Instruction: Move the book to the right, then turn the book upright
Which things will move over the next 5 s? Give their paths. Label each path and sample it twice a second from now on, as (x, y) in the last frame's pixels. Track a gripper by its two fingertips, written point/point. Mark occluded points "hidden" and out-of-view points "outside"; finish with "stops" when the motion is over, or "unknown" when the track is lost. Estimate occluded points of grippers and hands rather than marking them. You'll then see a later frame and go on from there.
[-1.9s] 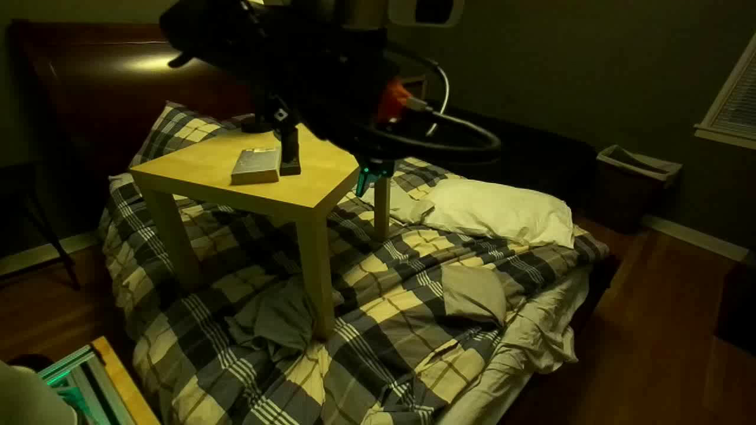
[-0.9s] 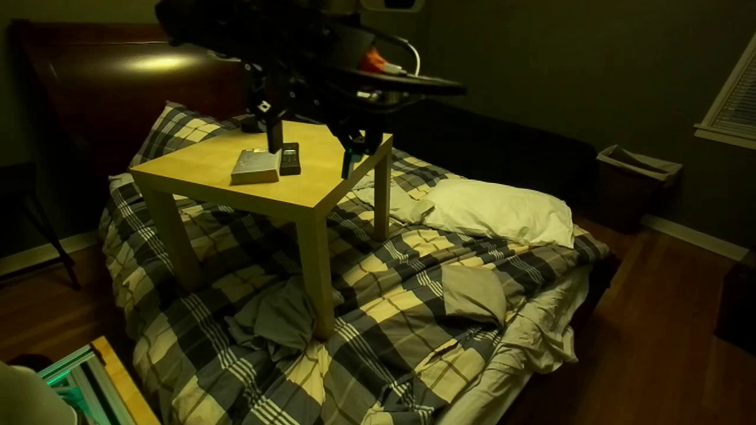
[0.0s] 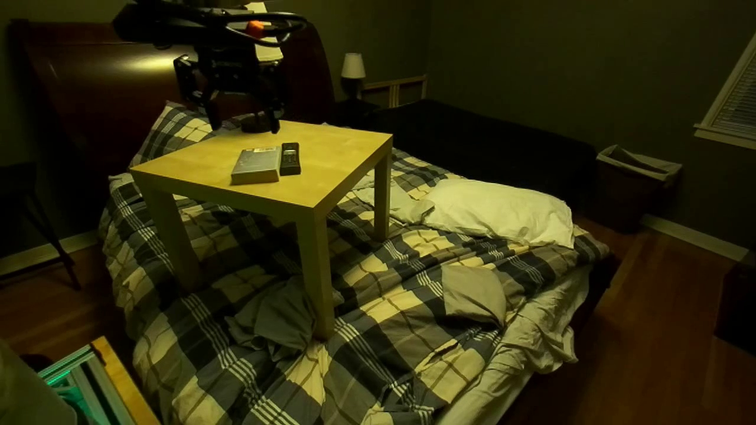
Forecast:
gripper: (275, 131)/(221, 129) (239, 131)/(190, 133) (234, 133)/(185, 135) (229, 123)/(181, 126) (237, 126)/(195, 132) (246, 128)/(209, 137) (257, 139)/(221, 148) (267, 153)/(232, 160) (269, 156)/(234, 161) (270, 158)/(235, 162) (274, 161)/(238, 165)

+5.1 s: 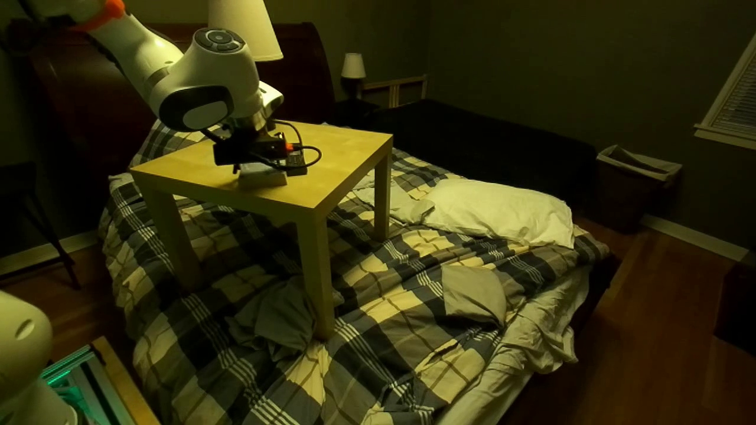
grey paperback book: (263, 170) (270, 176) (271, 180) (276, 182) (284, 182) (296, 182) (307, 182) (314, 180) stops
black remote control: (295, 158) (302, 159) (302, 159) (303, 159) (304, 158) (309, 156) stops
gripper: (277, 163)/(241, 166) (285, 169)/(248, 174) (286, 176)/(248, 184) (290, 176)/(254, 188) (303, 176)/(271, 190) (318, 177)/(288, 191) (331, 176)/(305, 191) (337, 173)/(316, 189) (341, 170)/(324, 187) (339, 164)/(322, 180) (323, 137)/(295, 146)

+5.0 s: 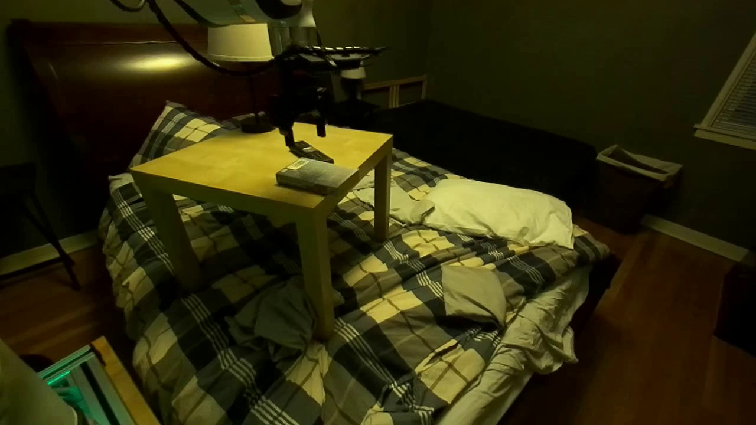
gripper: (323, 137)/(295, 146) (304, 116)/(261, 119) (304, 116)/(260, 118) (322, 116)/(276, 116) (353, 134)/(305, 124) (354, 137)/(310, 115) (362, 113)/(321, 93) (362, 113)/(321, 94) (362, 113)/(321, 94) (369, 140)/(332, 117) (363, 181)/(336, 151)

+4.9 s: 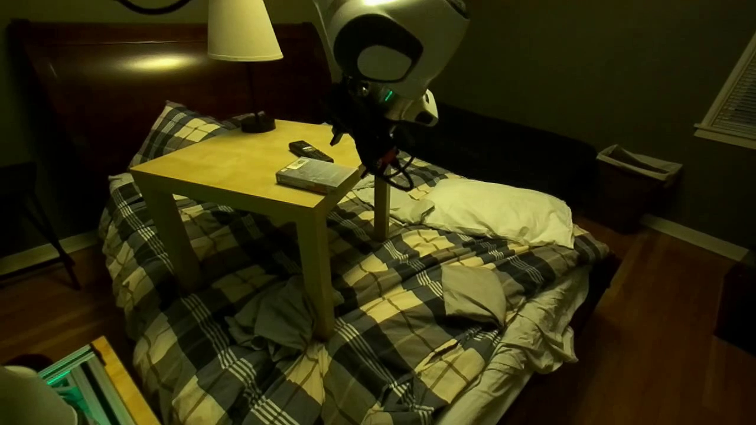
grey paperback book: (317, 176) (317, 176) (317, 176) (315, 175) (312, 169) (301, 151) (274, 123) (260, 116) (259, 118) (264, 113) (281, 125)
gripper: (363, 178)/(335, 148) (357, 199)/(339, 164) (345, 210)/(333, 173) (341, 202)/(333, 167) (337, 184)/(335, 170) (331, 153)/(331, 141) (304, 115)/(305, 103) (291, 120)/(292, 109) (292, 121)/(293, 110) (293, 115)/(297, 107) (302, 127)/(309, 123)

